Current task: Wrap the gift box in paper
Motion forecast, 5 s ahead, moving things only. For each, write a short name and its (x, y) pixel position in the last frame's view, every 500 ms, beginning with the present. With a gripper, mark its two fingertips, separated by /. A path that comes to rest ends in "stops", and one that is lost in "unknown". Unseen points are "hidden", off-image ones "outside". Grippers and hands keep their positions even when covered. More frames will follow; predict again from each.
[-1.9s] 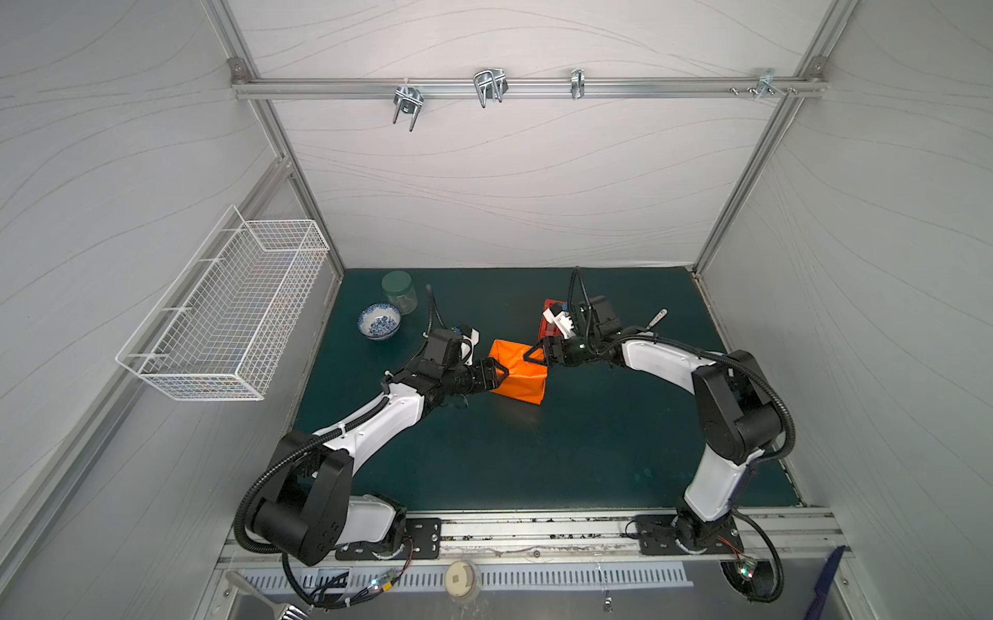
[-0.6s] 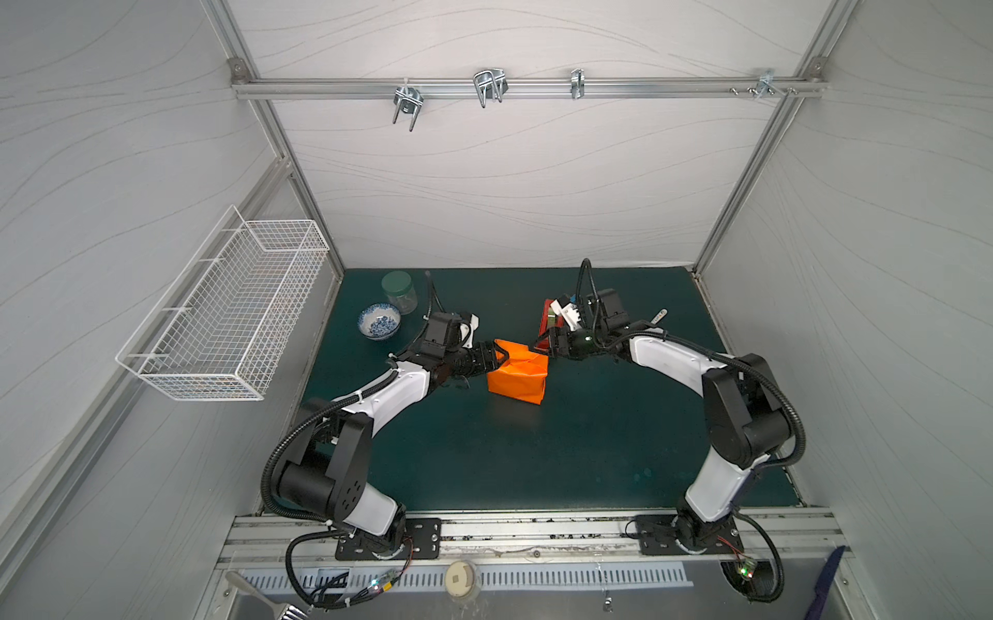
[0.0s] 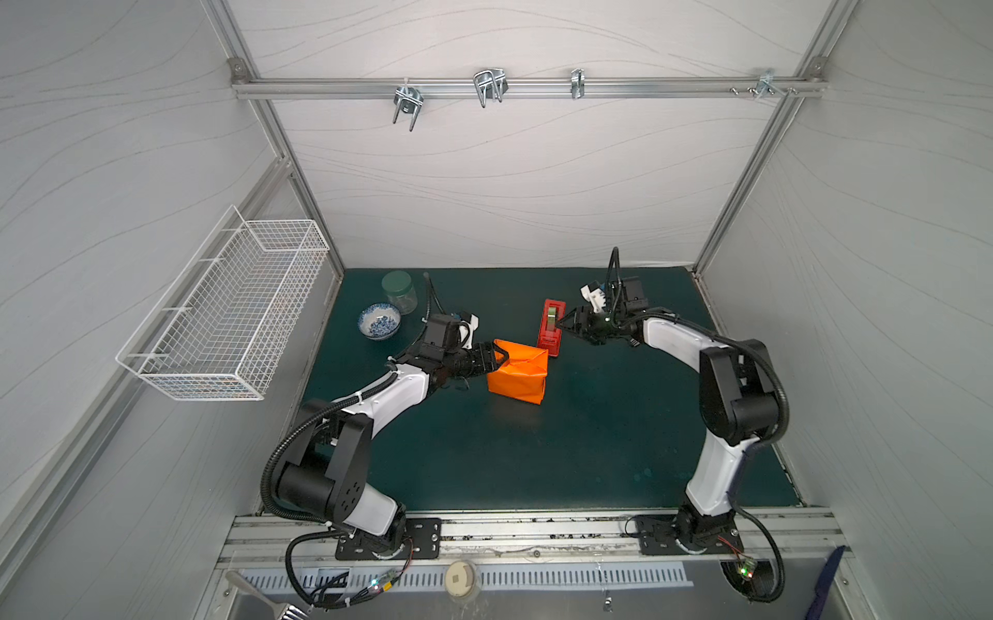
right gripper: (555, 322)/(557, 327) (549, 327)/(551, 330) (547, 328)/(548, 331) (546, 327)/(548, 330) (545, 330)/(547, 333) (544, 337)/(545, 340) (545, 346)/(546, 349) (549, 349)/(551, 352) (546, 350)/(547, 354) (537, 350)/(539, 355) (522, 359)/(523, 364)

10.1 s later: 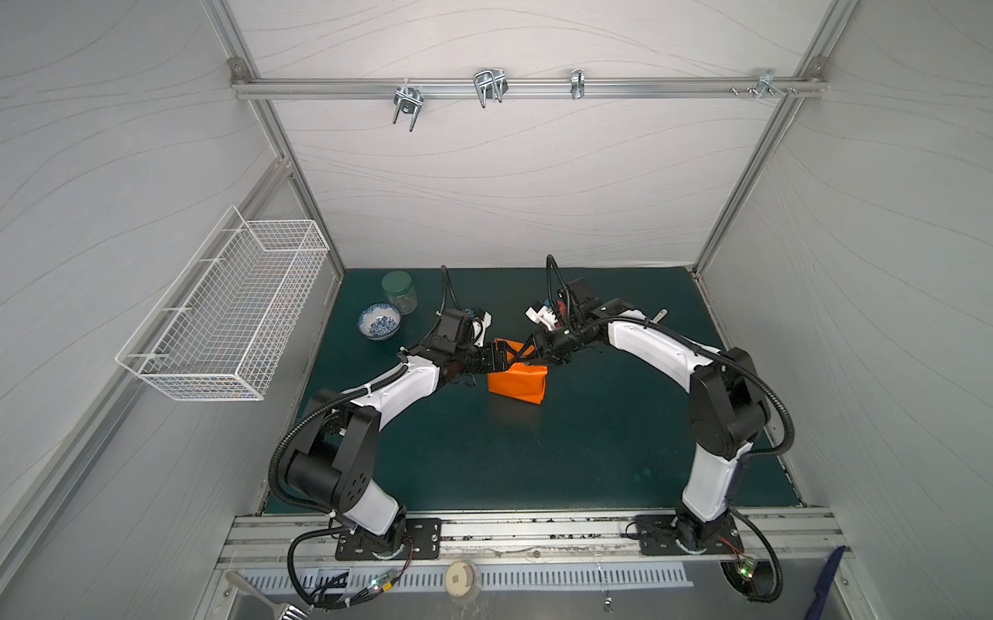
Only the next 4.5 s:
left gripper: (518, 353)/(517, 358) (518, 355)/(517, 360) (518, 355)/(517, 360) (518, 354)/(517, 359) (511, 347)/(508, 352) (508, 359)/(506, 365) (509, 376)/(508, 382) (496, 349)/(493, 356) (448, 357)/(447, 369) (433, 365)/(433, 379)
right gripper: (512, 360)/(515, 363) (523, 358)/(526, 363) (518, 358)/(521, 363) (539, 369)/(542, 374) (539, 378)/(542, 384) (531, 385)/(534, 391) (534, 386)/(537, 392) (543, 360)/(546, 366) (606, 363)/(607, 375) (627, 371)/(627, 385)

